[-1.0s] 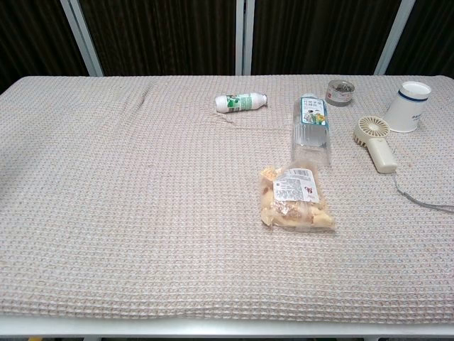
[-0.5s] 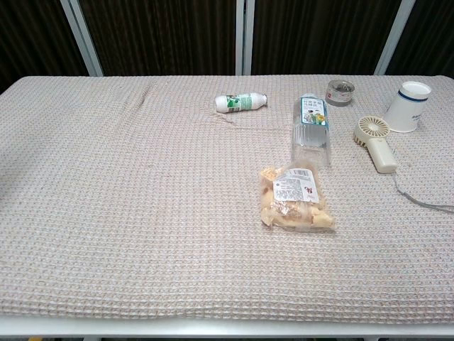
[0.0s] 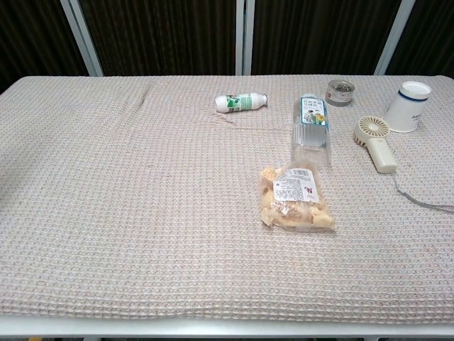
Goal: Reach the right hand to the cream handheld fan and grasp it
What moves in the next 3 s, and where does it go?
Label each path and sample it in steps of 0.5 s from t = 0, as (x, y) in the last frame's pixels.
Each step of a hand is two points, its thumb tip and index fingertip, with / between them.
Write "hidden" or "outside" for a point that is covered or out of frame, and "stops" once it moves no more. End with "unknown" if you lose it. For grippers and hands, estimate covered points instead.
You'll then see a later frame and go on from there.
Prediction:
right hand: outside outside (383, 134)/(428, 183) (379, 136)/(423, 184) (379, 137)/(422, 186) (379, 137)/(421, 189) (380, 139)/(421, 192)

